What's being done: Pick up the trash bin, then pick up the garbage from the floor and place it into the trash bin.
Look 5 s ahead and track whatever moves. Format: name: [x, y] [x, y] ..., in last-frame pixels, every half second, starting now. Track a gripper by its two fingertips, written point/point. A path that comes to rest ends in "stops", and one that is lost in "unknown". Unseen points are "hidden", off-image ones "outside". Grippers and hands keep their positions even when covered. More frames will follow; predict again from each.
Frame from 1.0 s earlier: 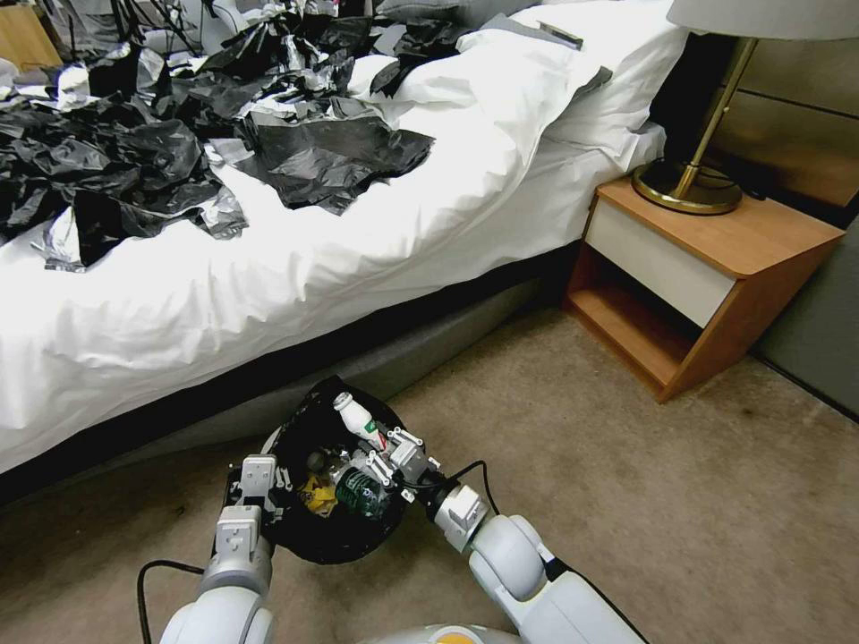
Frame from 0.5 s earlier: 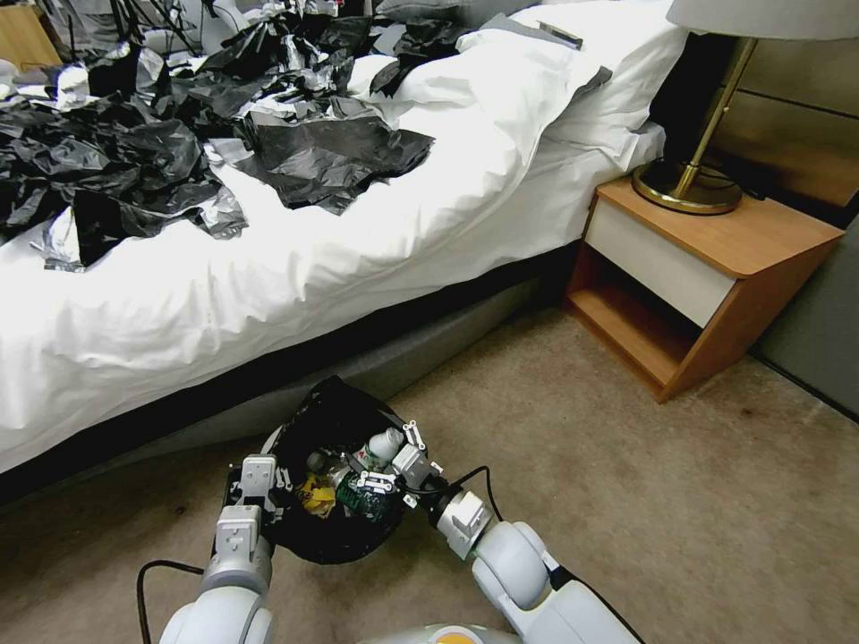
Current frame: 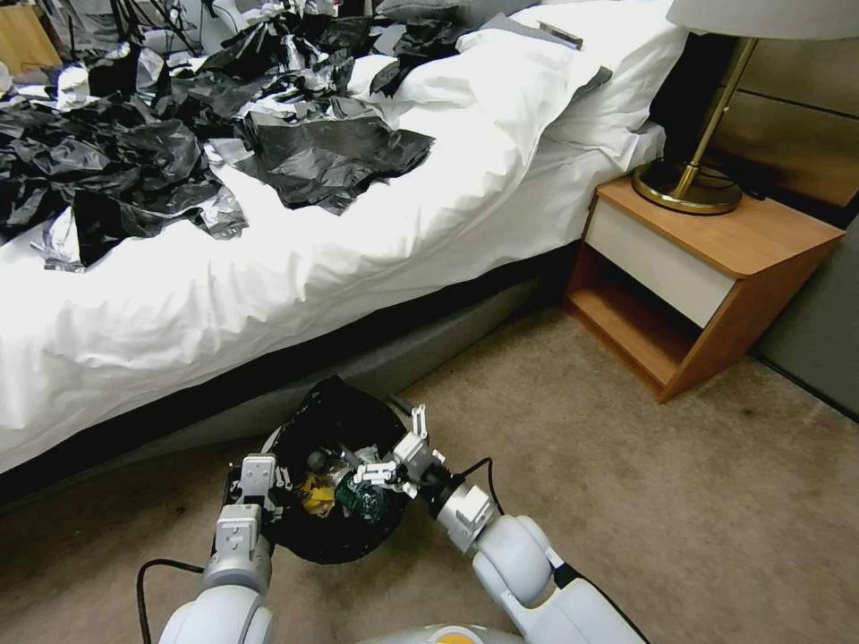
small white plastic bottle: [373, 467] [377, 469] [380, 471] stops
robot's right gripper: [386, 393]/[338, 440] [435, 338]/[378, 377] [548, 369]/[489, 385] [546, 372]/[488, 387] [543, 378]/[486, 391] [542, 375]/[485, 389] [538, 375]/[481, 390] stops

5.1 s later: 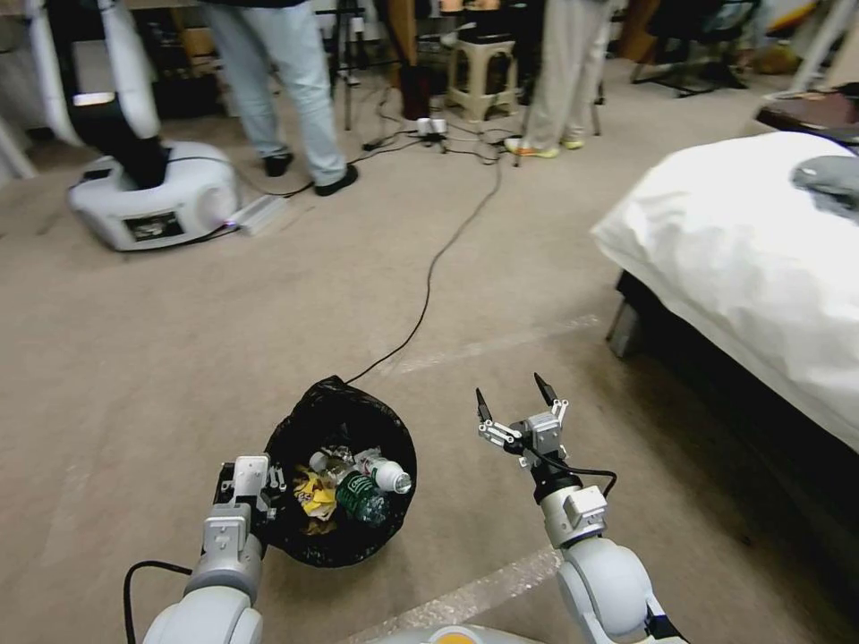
trash bin with black liner: [340, 474] [341, 472] [342, 474] [365, 494] [404, 511] [407, 503] [409, 497] stops
small white plastic bottle: [385, 474] [387, 472] [388, 474] [416, 490] [454, 511] [454, 508] [454, 503] stops
clear bottle with green label: [354, 490] [356, 490] [356, 490] [387, 511] [411, 512] [404, 508] [401, 504] stops
crumpled yellow wrapper: [315, 496] [315, 494] [317, 494] [348, 518] [388, 545] [387, 542] [387, 539] [388, 535] stops
robot's left gripper: [272, 447]/[272, 447] [272, 447]/[273, 447] [274, 446]/[274, 446] [293, 462]/[293, 462] [341, 487]/[341, 487] [350, 487]/[351, 487] [345, 474]/[359, 472] [328, 467]/[367, 460] [300, 452]/[354, 444] [251, 412]/[315, 409] [247, 402]/[312, 401]
robot's right gripper: [535, 376]/[479, 392] [535, 376]/[479, 392] [537, 376]/[480, 392] [538, 376]/[481, 391] [538, 378]/[482, 393] [540, 380]/[484, 395] [541, 383]/[484, 399] [539, 387]/[482, 404] [539, 387]/[482, 404] [558, 379]/[497, 391] [579, 377]/[516, 384]

